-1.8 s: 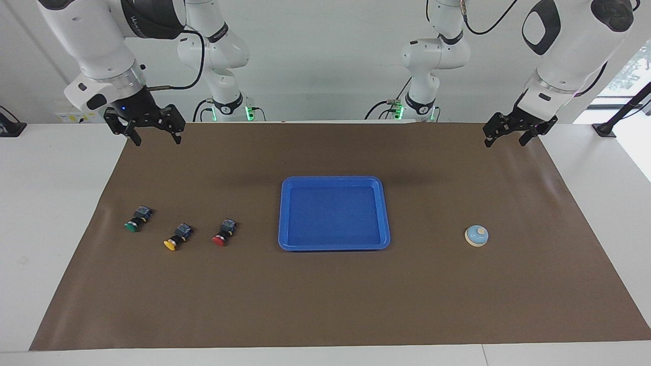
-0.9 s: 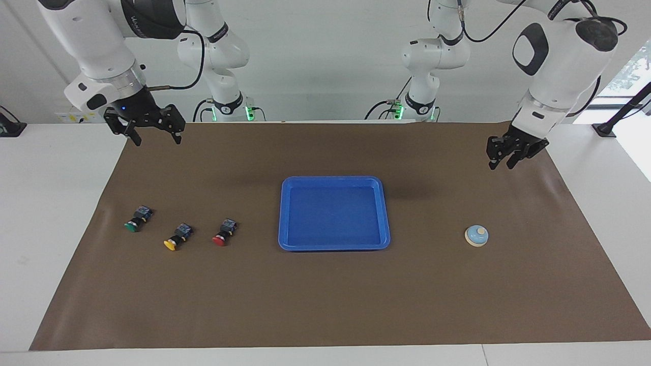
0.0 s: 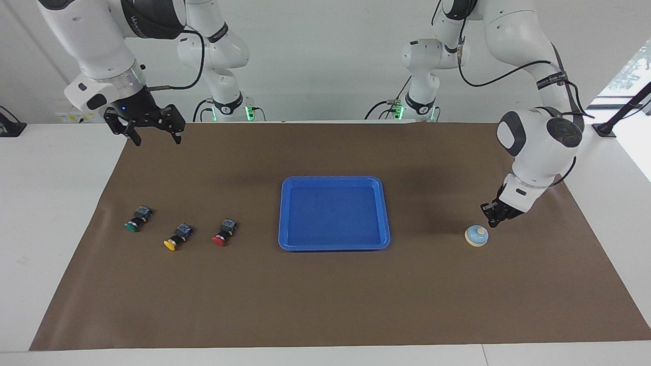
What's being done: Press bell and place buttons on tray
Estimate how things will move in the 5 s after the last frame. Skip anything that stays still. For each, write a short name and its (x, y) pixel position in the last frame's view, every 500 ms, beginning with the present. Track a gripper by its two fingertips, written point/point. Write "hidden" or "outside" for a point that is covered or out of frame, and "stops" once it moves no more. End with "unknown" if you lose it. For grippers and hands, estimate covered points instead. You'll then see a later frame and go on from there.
robot's left gripper: (494, 225)/(495, 225) (486, 230)/(486, 230) (486, 231)/(486, 231) (497, 199)/(512, 197) (498, 150)/(530, 148) (496, 145)/(528, 143) stops
robot's right gripper: (140, 142)/(177, 141) (140, 142)/(177, 141) (140, 142)/(177, 141) (140, 142)/(177, 141) (140, 142)/(177, 141) (139, 142)/(176, 141) (139, 142)/(176, 141) (144, 144)/(181, 144) (178, 165)/(211, 168) (203, 206)/(232, 211) (212, 227)/(238, 232)

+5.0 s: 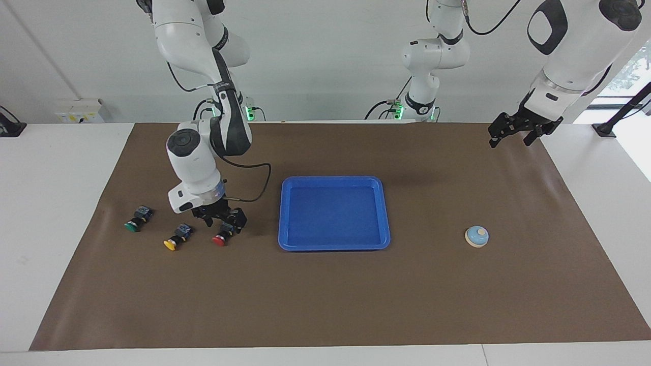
red push button: (225, 232) (225, 232) (225, 232) (224, 232) (224, 230) (248, 220) (288, 208) (302, 206) stops
robot's right gripper: (211, 226)/(238, 232) (213, 231)/(239, 237) (214, 230)/(240, 236) (218, 232)/(236, 236) (222, 232)/(233, 235) (246, 218)/(259, 219) (294, 206)/(306, 204) (298, 209)/(309, 207) (299, 207)/(310, 206) (294, 202)/(320, 201) (246, 196)/(276, 201)

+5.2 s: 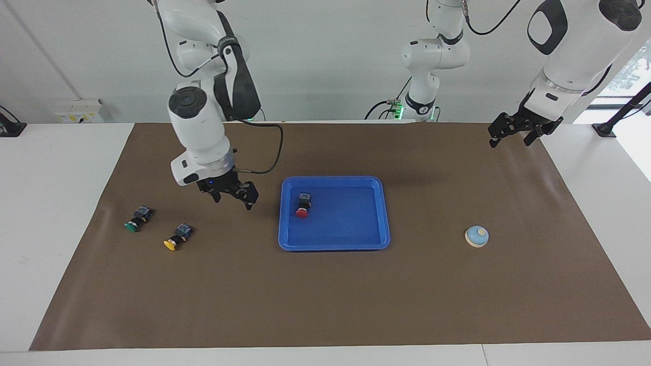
yellow push button: (178, 237) (178, 237) (178, 237) (178, 237) (178, 237) (187, 236) (236, 223) (311, 196) (328, 199) (328, 206) (331, 206)
robot's right gripper: (218, 201)/(247, 207) (161, 210)/(188, 219) (164, 229)/(189, 238) (169, 231)/(193, 239) (177, 234)/(187, 238) (183, 234)/(194, 237) (232, 220)/(245, 222) (308, 193)/(321, 196) (327, 203)/(339, 205) (324, 206)/(335, 208) (326, 201)/(343, 204)

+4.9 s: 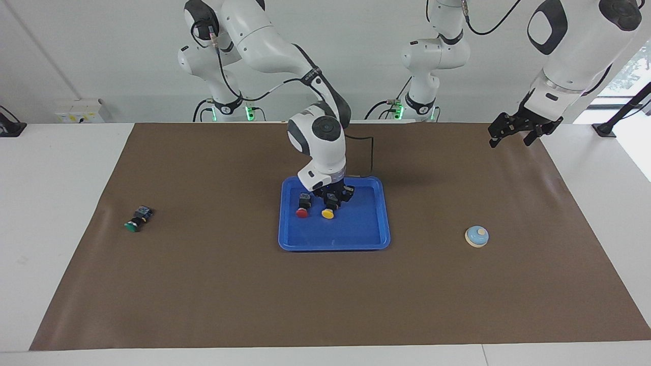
green push button: (138, 219) (138, 219) (138, 219) (138, 219) (138, 219) (138, 219) (138, 219) (138, 219) (137, 219) (150, 218) (212, 210)
robot's right gripper: (327, 202)/(341, 205) (319, 192)/(345, 199) (259, 197)/(287, 207) (163, 208)/(193, 217) (129, 211)/(155, 222) (123, 204)/(145, 215) (127, 207)/(149, 218) (128, 206)/(150, 218) (136, 212)/(146, 216) (140, 212)/(151, 216) (187, 207)/(200, 211)

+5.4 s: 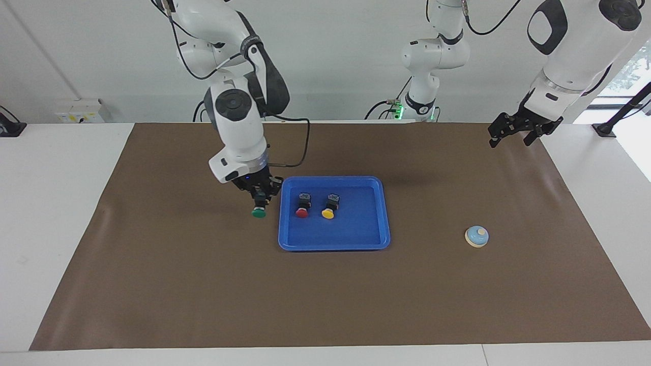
green push button: (260, 204) (324, 197) (354, 206) (361, 210) stops
robot's right gripper: (256, 196)/(269, 198) (325, 192)/(337, 194) (352, 200)/(364, 202) (356, 206)/(367, 207) (350, 206)/(370, 209) (325, 197)/(353, 205) (243, 188)/(276, 195) (174, 178)/(210, 177) (151, 139)/(190, 138) (148, 129)/(186, 128) (150, 136)/(187, 135)

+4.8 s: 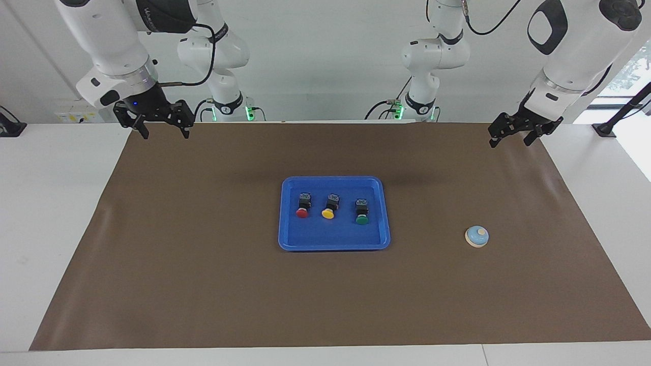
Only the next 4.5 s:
robot's left gripper: (496, 144)/(527, 141) (494, 144)/(526, 141) (501, 156)/(521, 155) (499, 212)/(500, 212) (493, 222)/(493, 222) (489, 226)/(490, 226) (484, 230)/(485, 230) (492, 216)/(493, 216) (501, 159)/(527, 157) (496, 145)/(528, 143)

